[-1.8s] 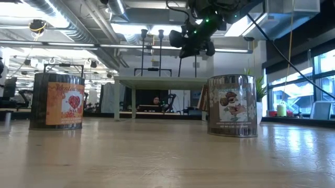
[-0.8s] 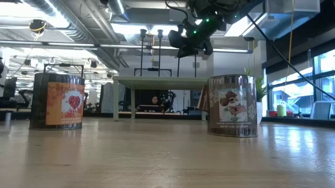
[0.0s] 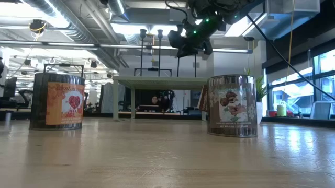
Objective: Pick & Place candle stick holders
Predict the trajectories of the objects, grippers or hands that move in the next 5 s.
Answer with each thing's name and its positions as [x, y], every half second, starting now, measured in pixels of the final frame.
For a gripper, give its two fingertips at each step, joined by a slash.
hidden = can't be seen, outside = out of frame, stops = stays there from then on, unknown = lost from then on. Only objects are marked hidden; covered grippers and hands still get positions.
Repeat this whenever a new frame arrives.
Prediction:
robot's left gripper: outside outside outside outside outside outside outside outside outside outside [100, 35]/[100, 35]
robot's right gripper: [177, 56]/[179, 56] [177, 56]/[179, 56] [179, 56]/[180, 57] [178, 57]/[180, 57] [177, 57]/[180, 58] [174, 56]/[178, 57] [170, 52]/[174, 53] [200, 35]/[203, 37] [228, 38]/[229, 42] [239, 45]/[241, 50] [236, 43]/[238, 48]

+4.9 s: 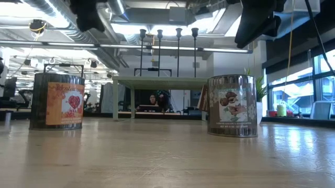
candle tin with orange label: [57, 101] [57, 101] [57, 101] [57, 101] [57, 101] [58, 102] [58, 102] [57, 95] [55, 87] [65, 79] [95, 71]
robot's left gripper: [104, 30]/[104, 30] [87, 53]/[87, 53] [76, 35]/[76, 35] [64, 41]/[63, 40] [69, 73]/[62, 72] [73, 80]/[67, 80] [74, 81]/[67, 80] [64, 92]/[57, 91] [67, 91]/[67, 91] [95, 59]/[95, 59] [123, 44]/[123, 44]
robot's right gripper: [236, 43]/[238, 48] [233, 43]/[235, 48] [233, 43]/[235, 48] [231, 41]/[233, 46] [230, 41]/[232, 46] [226, 37]/[228, 43] [226, 37]/[228, 43] [225, 37]/[227, 42] [223, 35]/[226, 41] stops

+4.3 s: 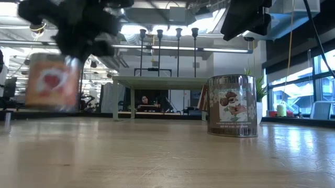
candle tin with orange label: [53, 83] [83, 74] [113, 66] [131, 62] stops
candle tin with brown label: [232, 106] [232, 106] [232, 106] [232, 106] [232, 106] [232, 106] [232, 106] [232, 106] [231, 106] [221, 96] [202, 73]
robot's left gripper: [73, 78]/[73, 77] [119, 44]/[119, 44] [123, 50]/[123, 50] [127, 58]/[127, 58] [126, 59]/[127, 59] [129, 54]/[130, 54] [124, 15]/[124, 14] [123, 9]/[122, 8] [125, 20]/[124, 18] stops
robot's right gripper: [222, 34]/[224, 40] [222, 34]/[224, 39] [218, 37]/[221, 42] [214, 39]/[217, 44] [214, 39]/[217, 44] [214, 39]/[217, 44] [212, 40]/[215, 45] [238, 61]/[239, 65] [241, 81]/[243, 84] [235, 89]/[236, 90] [220, 80]/[220, 80]

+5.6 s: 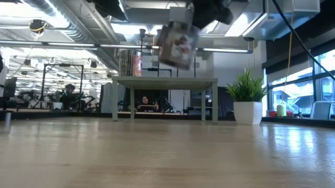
candle tin with brown label: [179, 45] [170, 55] [168, 61] [167, 61] [167, 61] [168, 62] stops
robot's right gripper: [192, 36]/[192, 36] [181, 49]/[181, 49] [179, 51]/[179, 51] [176, 51]/[176, 51] [176, 51]/[176, 51] [177, 53]/[177, 53] [176, 52]/[177, 53] [175, 50]/[176, 50] [184, 30]/[185, 30] [175, 58]/[175, 58] [175, 61]/[175, 61]

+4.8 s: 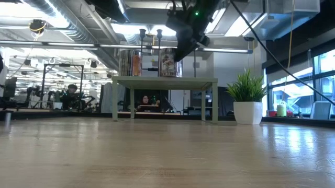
robot's left gripper: [123, 22]/[122, 20] [123, 22]/[122, 20] [124, 22]/[123, 20] [124, 21]/[123, 19] [124, 21]/[123, 19] [124, 21]/[123, 19] [124, 20]/[123, 19] [124, 21]/[123, 19] [124, 20]/[123, 19] [125, 21]/[123, 19] [128, 17]/[127, 15]
robot's right gripper: [176, 61]/[176, 61] [172, 59]/[173, 59] [184, 38]/[184, 38] [198, 10]/[198, 10] [227, 9]/[227, 10] [268, 10]/[268, 12] [276, 8]/[276, 10] outside outside outside outside

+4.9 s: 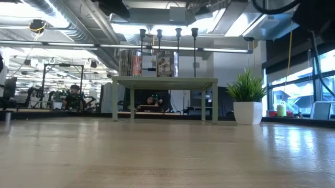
silver candle tin: hidden hidden hidden hidden [329, 97] [269, 90] [219, 74] [205, 58] [203, 63] [201, 63] [200, 63]
robot's right gripper: outside outside outside outside [329, 73]/[328, 74] [254, 68]/[254, 68] [221, 56]/[221, 57] [213, 46]/[213, 46] [207, 49]/[207, 49] [202, 41]/[202, 42] [202, 49]/[202, 49]

